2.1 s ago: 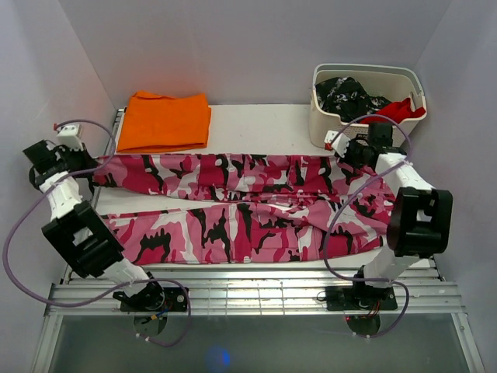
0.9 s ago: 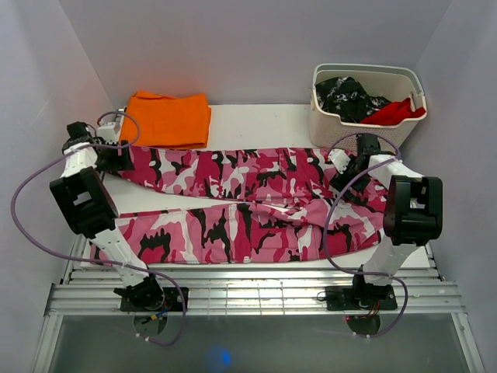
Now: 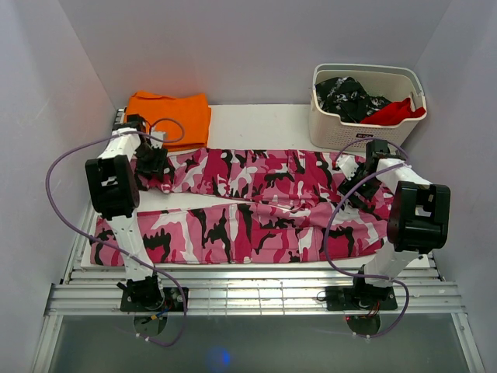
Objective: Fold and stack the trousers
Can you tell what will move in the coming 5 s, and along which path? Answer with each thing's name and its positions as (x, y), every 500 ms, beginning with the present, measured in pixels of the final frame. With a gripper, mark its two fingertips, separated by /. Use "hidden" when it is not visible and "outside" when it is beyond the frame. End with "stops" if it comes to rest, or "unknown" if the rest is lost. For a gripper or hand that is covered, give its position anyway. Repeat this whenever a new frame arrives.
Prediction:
robot's left gripper: (150, 179)/(162, 181) (125, 185)/(145, 185) (119, 170)/(139, 171) (136, 212)/(155, 218) (133, 235)/(151, 237) (128, 222)/(144, 227) (138, 172)/(155, 175) (109, 174)/(129, 170) (118, 174)/(129, 171) (113, 166)/(113, 166) (92, 182)/(112, 182)
robot's right gripper: (356, 206)/(368, 191) (359, 224)/(370, 209) (380, 188)/(398, 173) (403, 240)/(426, 233) (408, 246)/(409, 246) (408, 242)/(423, 239) (365, 192)/(374, 186) (370, 207)/(378, 201) (371, 208)/(379, 201) (375, 207)/(380, 203) (384, 218)/(386, 216)

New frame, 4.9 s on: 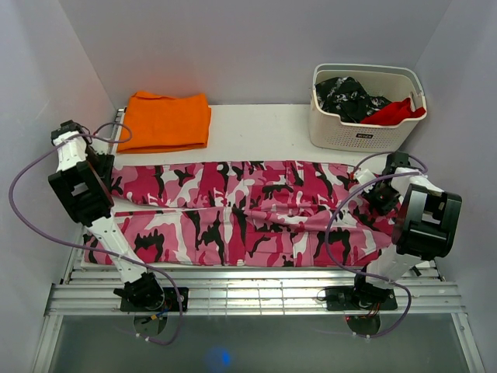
robot's left gripper: (97, 187)/(111, 188) (103, 182)/(122, 180) (113, 195)/(126, 183) (116, 169)/(116, 169) (103, 178)/(103, 178) (99, 181)/(124, 182) (108, 140)/(124, 148) (113, 160)/(122, 169) (121, 170)/(122, 171) stops
robot's right gripper: (381, 215)/(383, 212) (388, 219)/(390, 217) (388, 218)/(390, 217) (387, 215)/(388, 214) (384, 214)/(385, 213) (388, 214)/(391, 211) (380, 187)/(391, 175) (386, 182)/(400, 166) (388, 176)/(399, 160) (373, 179)/(383, 165) (372, 180)/(372, 179)

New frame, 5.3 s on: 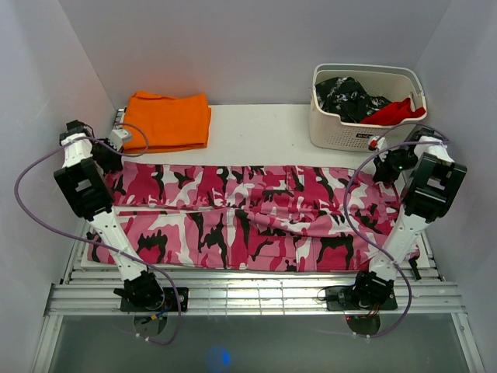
pink camouflage trousers: (256, 218) (264, 199) (264, 200) (259, 221) (263, 225) (262, 219) (260, 216) (258, 212) (258, 208) (260, 205) (266, 204)
robot's left gripper: (122, 167)/(123, 168) (114, 139)/(115, 140) (107, 134)/(108, 134) (95, 224)/(96, 225) (112, 253)/(113, 254) (113, 183)/(113, 184) (113, 112)/(114, 112) (96, 179)/(97, 180) (102, 216)/(103, 217) (100, 200)/(103, 203) (97, 201)/(103, 210)
robot's right gripper: (374, 179)/(374, 179) (394, 147)/(394, 147) (402, 149)/(402, 149) (403, 214)/(403, 214) (395, 240)/(396, 239) (395, 218)/(395, 218) (400, 184)/(400, 184) (392, 218)/(392, 218) (390, 234)/(390, 233) (394, 216)/(394, 215) (398, 214)/(398, 214)

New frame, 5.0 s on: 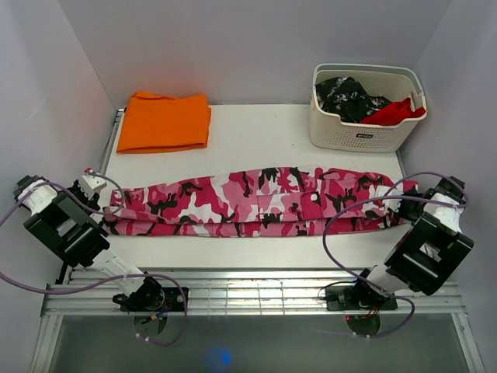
robot's left gripper: (95, 201)/(100, 207) (114, 208)/(119, 219) (114, 201)/(123, 213) (186, 206)/(190, 220) (210, 215)/(213, 227) (210, 221)/(210, 221) (210, 218)/(210, 218) (206, 200)/(206, 200) (205, 235)/(205, 235) (205, 229)/(205, 229) (199, 232)/(199, 232)
robot's right gripper: (400, 210)/(400, 209) (406, 211)/(412, 188) (331, 220)/(329, 204) (325, 219)/(324, 207) (324, 210)/(324, 210) (324, 208)/(324, 208) (324, 204)/(324, 204) (329, 193)/(329, 193) (325, 230)/(325, 230) (327, 221)/(327, 221) (324, 234)/(324, 233)

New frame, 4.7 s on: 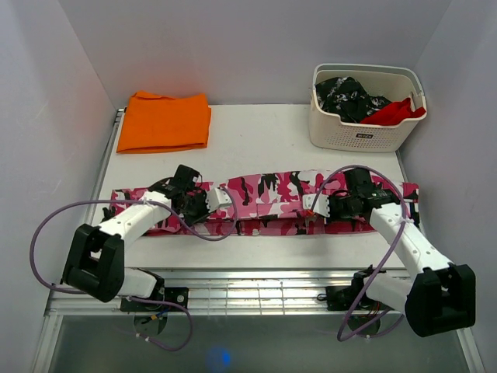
pink camouflage trousers: (266, 204) (261, 204) (254, 204) stops
robot's left gripper: (203, 221)/(203, 221) (198, 229)/(198, 229) (185, 223)/(186, 227) (187, 192)/(197, 211) (194, 191)/(207, 204) (195, 207)/(205, 217) (197, 206)/(205, 213) (212, 177)/(222, 193) (276, 154)/(287, 162) (304, 177)/(306, 178) (295, 183)/(301, 198)
robot's right gripper: (328, 213)/(328, 213) (322, 233)/(322, 232) (332, 221)/(334, 202) (388, 204)/(402, 199) (383, 223)/(400, 225) (388, 223)/(389, 223) (397, 222)/(398, 222) (385, 175)/(403, 169) (345, 173)/(358, 165) (338, 182)/(349, 173) (315, 167)/(324, 155)

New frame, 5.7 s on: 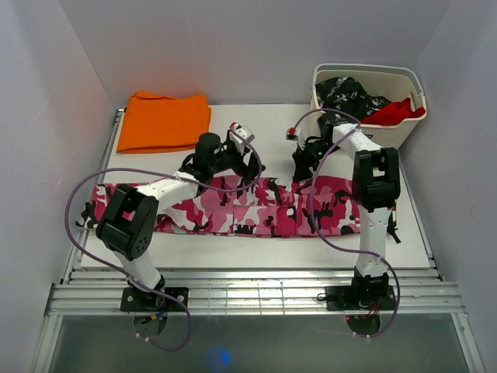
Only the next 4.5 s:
robot's left gripper: (251, 151)/(265, 167) (243, 143)/(258, 156) (252, 161)/(262, 168) (263, 177)/(272, 184) (280, 190)/(288, 196) (284, 194)/(294, 198) (289, 195)/(295, 195) (288, 173)/(290, 174) (287, 166)/(293, 170) (255, 113)/(272, 121)
robot's right gripper: (294, 181)/(297, 172) (297, 181)/(297, 180) (296, 203)/(296, 203) (294, 209)/(294, 209) (294, 211)/(294, 211) (294, 212)/(294, 211) (297, 215)/(294, 199) (296, 217)/(295, 213) (295, 219)/(294, 215) (301, 207)/(305, 182)

